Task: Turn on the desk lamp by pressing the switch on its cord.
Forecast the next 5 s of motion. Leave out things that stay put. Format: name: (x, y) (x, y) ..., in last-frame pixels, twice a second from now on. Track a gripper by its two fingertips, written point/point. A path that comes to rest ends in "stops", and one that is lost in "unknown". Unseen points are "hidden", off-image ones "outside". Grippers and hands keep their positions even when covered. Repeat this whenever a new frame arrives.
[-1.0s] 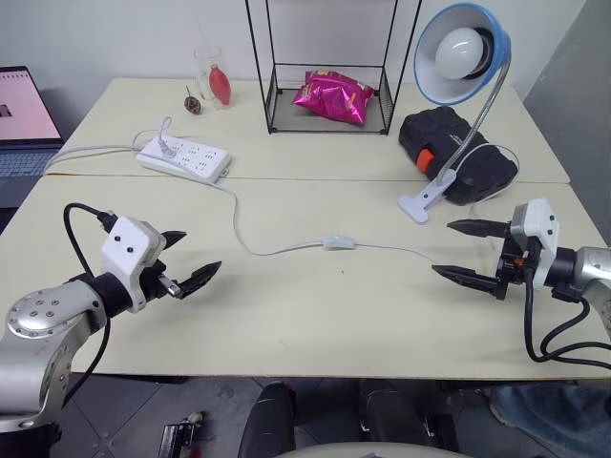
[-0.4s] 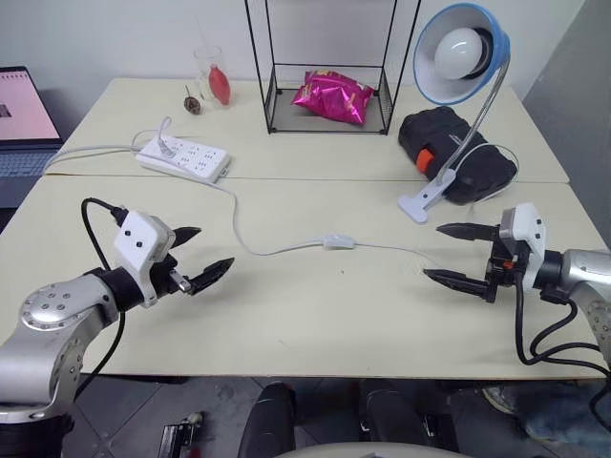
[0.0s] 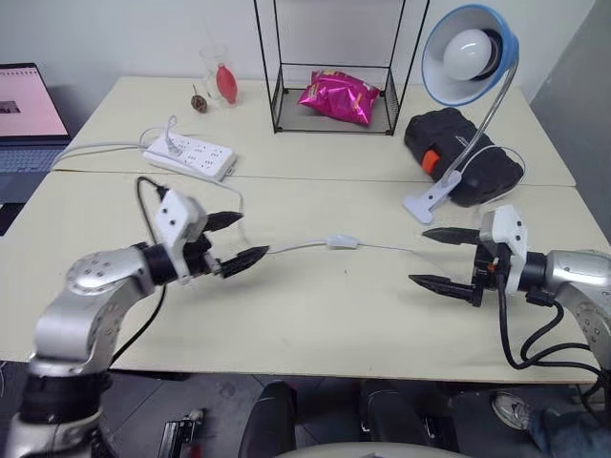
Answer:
white inline cord switch: (342, 241) (340, 241) (340, 241) (342, 239) (345, 237) (349, 229) (350, 224) (351, 222) (352, 219) stops
left gripper: (243, 215)/(270, 246) (305, 220)/(323, 245) (327, 228)/(341, 250) (332, 230)/(343, 248) (336, 231)/(343, 246) (341, 227)/(347, 241) (342, 223)/(349, 235) (343, 221)/(351, 233) (345, 218)/(353, 230) stops
right gripper: (421, 234)/(408, 276) (400, 239)/(385, 281) (396, 242)/(379, 285) (393, 244)/(374, 283) (390, 246)/(369, 282) (366, 250)/(347, 263) (348, 236)/(339, 221) (349, 226)/(343, 206) (346, 225)/(339, 205) (348, 223)/(343, 207) (348, 221)/(345, 211)

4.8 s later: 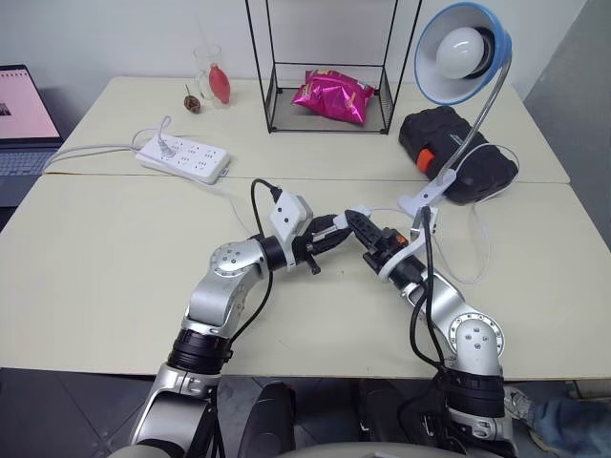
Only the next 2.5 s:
white inline cord switch: (352, 217) (352, 215) (352, 214) (339, 221) (335, 236) (335, 241)
left gripper: (345, 217)/(353, 228) (345, 216)/(352, 228) (345, 214)/(352, 227) (332, 220)/(339, 232) (329, 234)/(335, 245) (329, 238)/(337, 251)
right gripper: (348, 221)/(346, 211) (347, 221)/(344, 212) (346, 220)/(341, 205) (367, 240)/(348, 250) (376, 234)/(353, 268) (377, 230)/(356, 268)

